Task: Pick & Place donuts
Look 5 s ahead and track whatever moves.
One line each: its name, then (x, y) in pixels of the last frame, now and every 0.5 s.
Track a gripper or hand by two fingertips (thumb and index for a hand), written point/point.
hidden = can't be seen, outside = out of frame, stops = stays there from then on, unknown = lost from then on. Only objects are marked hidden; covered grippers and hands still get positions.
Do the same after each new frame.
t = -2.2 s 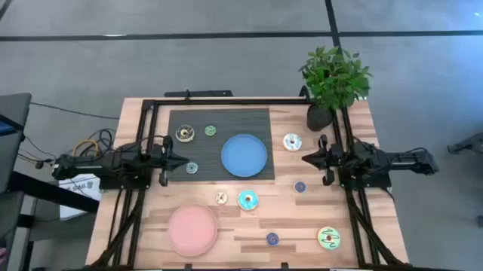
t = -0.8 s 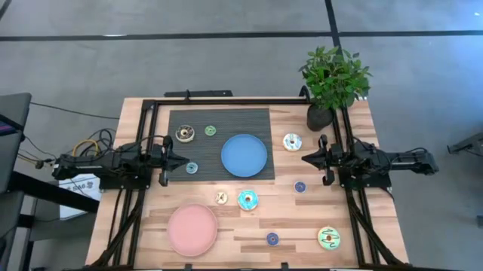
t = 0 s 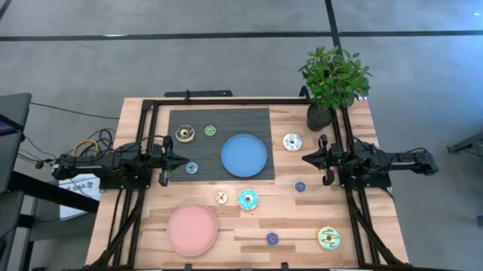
robot's right gripper: (301, 158)/(301, 158) (302, 152)/(302, 152) (277, 153)/(277, 153) (268, 162)/(268, 162) (288, 166)/(292, 166) (294, 148)/(307, 150) (294, 139)/(307, 143) (293, 141)/(306, 144) (292, 141)/(304, 143) (289, 145)/(302, 146) (289, 145)/(299, 146)

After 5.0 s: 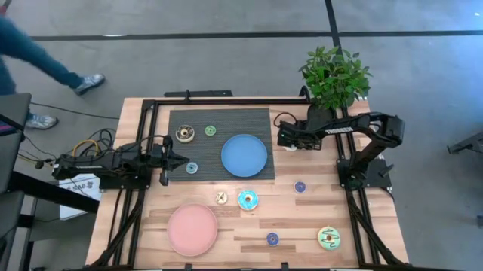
white donut with sprinkles: (291, 142) (290, 142) (268, 135) (245, 137) (238, 143) stops
hand on the left: outside (21, 29)/(17, 35) (92, 12)/(89, 17) (131, 11)/(126, 15) (177, 19)/(172, 24) (231, 22)/(226, 27) (251, 17)/(248, 23) outside (352, 4)/(338, 9) outside outside
robot's right gripper: (289, 145)/(299, 146) (290, 144)/(296, 145) (268, 135)/(273, 136) (239, 136)/(245, 135) (237, 147)/(243, 144) (238, 146)/(245, 144) (237, 147)/(247, 143) (238, 141)/(247, 138) (243, 150)/(250, 144) (266, 168)/(266, 168) (294, 172)/(294, 172)

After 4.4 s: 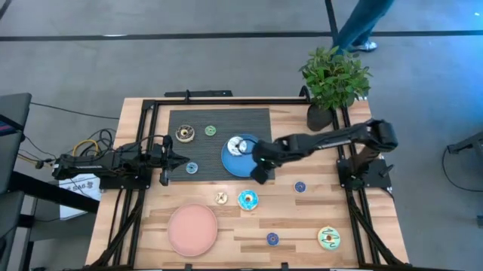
robot's left gripper: (190, 160)/(190, 160) (190, 160)/(190, 160) (190, 160)/(190, 160) (190, 160)/(190, 160) (190, 160)/(190, 160) (190, 158)/(190, 158) (194, 147)/(194, 147) (209, 128)/(209, 129) (212, 122)/(217, 127) (207, 126)/(214, 132) (207, 121)/(216, 130)
robot's right gripper: (259, 166)/(260, 165) (290, 172)/(290, 172) (301, 171)/(301, 171) (300, 171)/(300, 171) (300, 171)/(300, 171) (299, 171)/(299, 171) (297, 172)/(297, 172) (297, 175)/(297, 175) (296, 173)/(296, 173) (296, 169)/(296, 169) (295, 167)/(295, 167)

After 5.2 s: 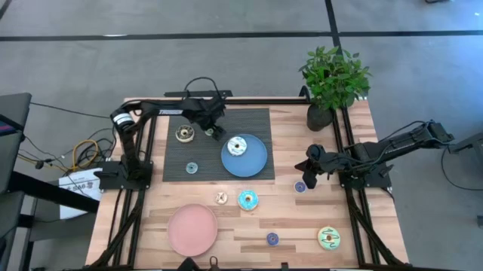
robot's left gripper: (208, 124)/(218, 133) (207, 126)/(217, 134) (208, 127)/(215, 133) (205, 122)/(212, 129) (210, 139)/(219, 146) (198, 184)/(209, 189) (174, 213)/(186, 216) (172, 218)/(183, 223) (174, 219)/(185, 223) (174, 218)/(187, 223) (176, 207)/(190, 213)

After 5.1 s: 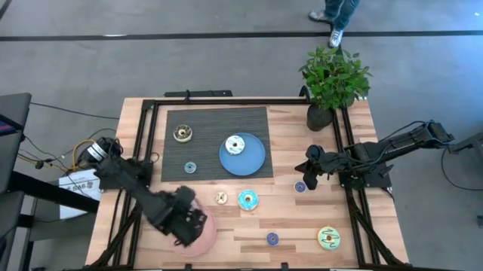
robot's left gripper: (181, 202)/(195, 210) (219, 187)/(227, 197) (221, 189)/(230, 198) (219, 183)/(231, 195) (215, 191)/(228, 201) (216, 193)/(227, 202) (218, 195)/(226, 201) (217, 196)/(226, 203) (212, 194)/(221, 202) (198, 206)/(206, 215) (186, 224)/(194, 233)

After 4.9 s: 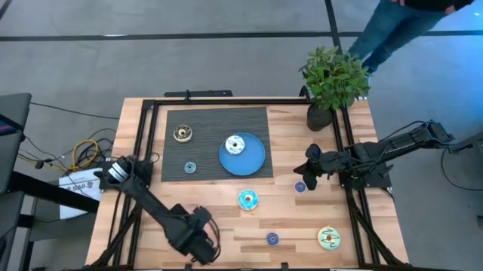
hand on the left: (402, 5)/(395, 2) (391, 20)/(384, 17) (381, 31)/(373, 28) (373, 17)/(364, 15) outside outside outside outside outside outside outside
hand on the right: (445, 11)/(448, 14) (436, 22)/(439, 24) (430, 33)/(433, 35) (432, 47)/(436, 51) (439, 51)/(443, 55) (447, 47)/(451, 51) (452, 28)/(456, 33) (460, 12)/(464, 17) outside outside outside
robot's left gripper: (187, 221)/(196, 230) (181, 232)/(189, 241) (177, 236)/(184, 245) (177, 233)/(186, 245) (173, 233)/(185, 245) (192, 219)/(206, 227) (238, 176)/(246, 186) (234, 138)/(237, 149) (210, 118)/(214, 126) (183, 121)/(190, 128) (175, 124)/(183, 130)
robot's right gripper: (294, 171)/(294, 171) (293, 171)/(293, 171) (293, 170)/(293, 170) (293, 170)/(293, 170) (293, 168)/(293, 168) (294, 170)/(294, 170) (294, 172)/(294, 172) (293, 166)/(293, 166) (293, 155)/(293, 155) (293, 150)/(293, 150) (294, 146)/(294, 146)

